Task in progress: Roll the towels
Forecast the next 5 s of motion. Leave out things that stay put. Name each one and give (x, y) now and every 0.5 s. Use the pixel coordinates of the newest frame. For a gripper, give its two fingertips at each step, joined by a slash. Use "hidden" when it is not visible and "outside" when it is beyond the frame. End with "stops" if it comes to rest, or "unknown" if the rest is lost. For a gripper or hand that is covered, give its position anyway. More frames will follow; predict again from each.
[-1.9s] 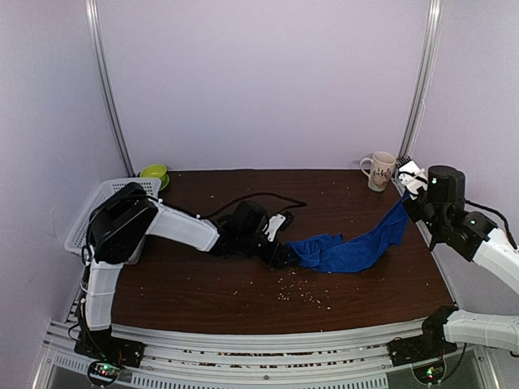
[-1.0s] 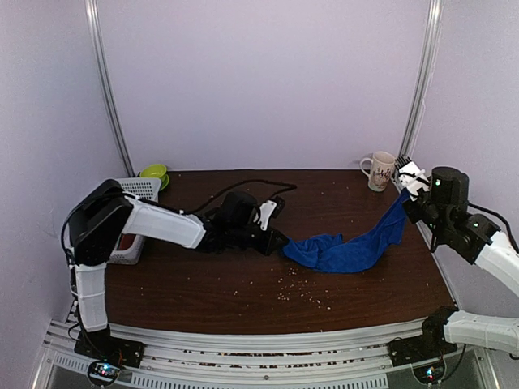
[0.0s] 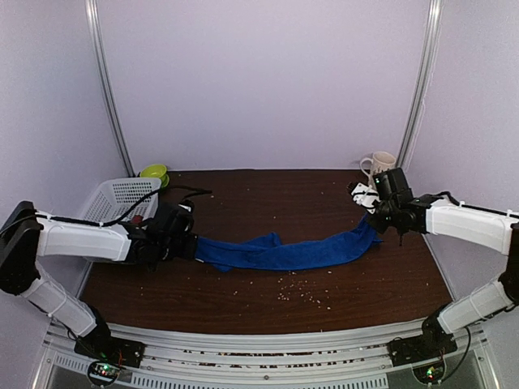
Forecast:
blue towel: (288, 253) (291, 253) (291, 254) (290, 253) (289, 253) (289, 253) (292, 248) (298, 247) stops
robot's left gripper: (189, 240)/(189, 240) (196, 238)/(204, 241) (170, 228)/(199, 235) (162, 242)/(190, 246) (159, 237)/(187, 239) (158, 233)/(185, 237) (170, 229)/(197, 246) (220, 254)/(240, 286) (248, 247)/(266, 273) (254, 244)/(266, 267) (256, 238)/(264, 261)
robot's right gripper: (374, 208)/(375, 208) (372, 215)/(377, 208) (358, 205)/(378, 179) (276, 277)/(275, 246) (244, 277)/(244, 255) (242, 267)/(242, 262) (247, 238)/(247, 238) (269, 228)/(269, 227) (269, 219)/(269, 219) (276, 214)/(276, 214) (281, 217)/(281, 217)

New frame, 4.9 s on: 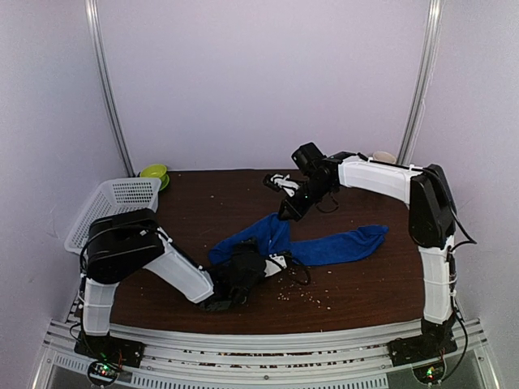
robot's left gripper: (254, 238)/(263, 261) (262, 240)/(265, 260) (260, 240)/(261, 256) (256, 251)/(256, 257) (256, 242)/(258, 259) (259, 242)/(261, 258) (261, 252)/(261, 259) (261, 251)/(262, 259) (260, 255)/(260, 255) (255, 242)/(255, 242) (229, 235)/(229, 235)
robot's right gripper: (281, 217)/(281, 217) (283, 220)/(283, 220) (284, 221)/(285, 221) (285, 221)/(285, 221) (285, 222)/(285, 222) (285, 221)/(285, 221) (285, 221)/(285, 221) (285, 222)/(285, 222) (285, 222)/(285, 222) (285, 223)/(285, 222) (286, 229)/(294, 215)

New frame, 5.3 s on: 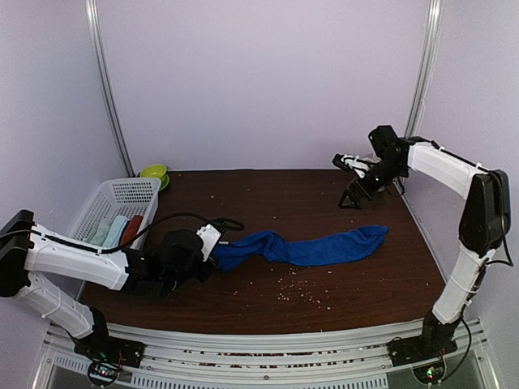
blue towel: (299, 250) (292, 252) (292, 252) (291, 252) (291, 252) (291, 257) (289, 269) stops
robot's left gripper: (212, 247)/(212, 247) (197, 251)/(197, 251) (197, 252)/(197, 252) (198, 255)/(198, 255) (199, 257)/(199, 257) (187, 236)/(187, 236) (182, 246)/(182, 246) (182, 247)/(182, 247) (185, 247)/(185, 247) stops
robot's right gripper: (339, 207)/(352, 190) (384, 237)/(398, 223) (385, 240)/(393, 236) (376, 239)/(381, 237) (377, 239)/(378, 239) (402, 236)/(402, 235) (396, 251)/(403, 244) (393, 240)/(397, 228) (397, 266)/(395, 254) (395, 262)/(394, 252) (393, 264)/(393, 261)

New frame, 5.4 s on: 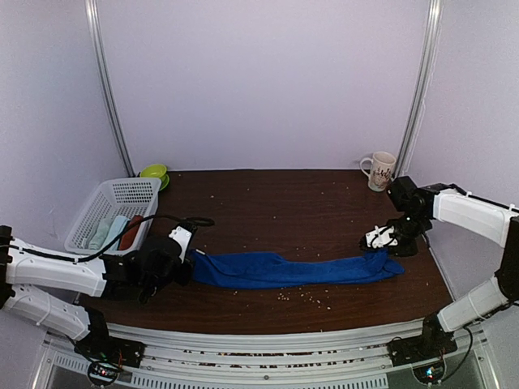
blue towel: (289, 271) (289, 271) (289, 271) (289, 271) (289, 271) (289, 271) (289, 271) (289, 271) (290, 271) (292, 269) (292, 231)
robot's left gripper: (189, 252)/(189, 252) (188, 251)/(188, 251) (188, 251)/(188, 251) (190, 254)/(190, 254) (193, 253)/(193, 253) (193, 253)/(193, 253) (193, 254)/(193, 254) (194, 257)/(194, 257) (194, 257)/(194, 257) (192, 252)/(192, 252) (167, 207)/(167, 207)
robot's right gripper: (389, 252)/(389, 252) (350, 275)/(350, 275) (332, 283)/(329, 261) (338, 248)/(329, 214) (339, 270)/(326, 253) (336, 276)/(324, 262) (332, 275)/(326, 267) (330, 269)/(327, 265) (332, 270)/(332, 270) (334, 243)/(334, 243) (417, 163)/(418, 163)

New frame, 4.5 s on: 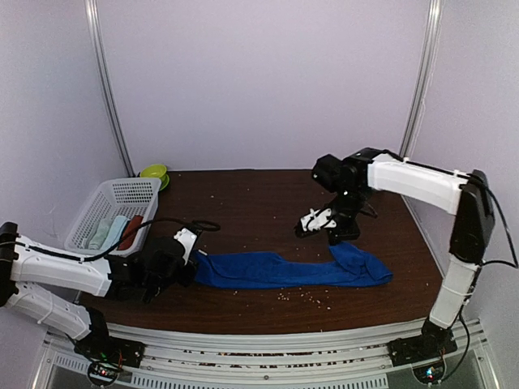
blue towel: (292, 269) (292, 231) (295, 222) (290, 252) (284, 246) (283, 242) (283, 238) (282, 238) (281, 242) (281, 246) (282, 248)
robot's left gripper: (192, 252)/(192, 252) (167, 207)/(167, 207) (137, 182)/(137, 182) (159, 198)/(159, 198) (183, 201)/(183, 201) (181, 189)/(181, 189) (180, 198)/(180, 198) (174, 199)/(174, 199) (173, 214)/(173, 214) (172, 221)/(172, 221) (173, 233)/(173, 233)
robot's right gripper: (334, 243)/(334, 243) (417, 163)/(418, 163) (466, 158)/(466, 157) (397, 207)/(398, 207) (385, 201)/(385, 201) (381, 193)/(381, 192) (380, 201)/(380, 200) (383, 214)/(384, 214) (388, 223)/(388, 222) (388, 235)/(389, 234) (389, 244)/(389, 244)

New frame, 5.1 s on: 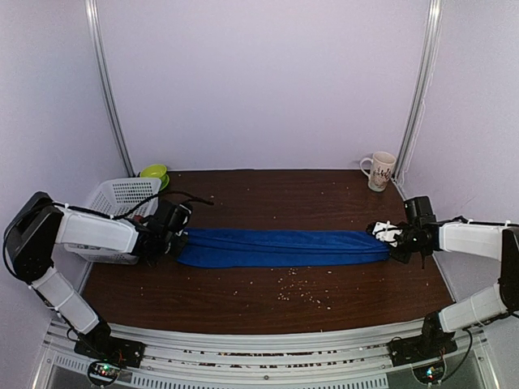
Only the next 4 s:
robot's left gripper: (173, 234)/(173, 234) (172, 241)/(172, 241) (171, 240)/(172, 240) (167, 235)/(174, 239) (159, 232)/(169, 237) (161, 231)/(172, 237) (179, 226)/(190, 233) (185, 233)/(196, 240) (182, 249)/(193, 257)
robot's right gripper: (389, 245)/(389, 245) (389, 247)/(389, 247) (392, 251)/(392, 250) (391, 254)/(394, 244) (394, 253)/(394, 252) (396, 256)/(396, 256) (397, 270)/(397, 270) (398, 254)/(398, 253) (399, 255)/(399, 254)

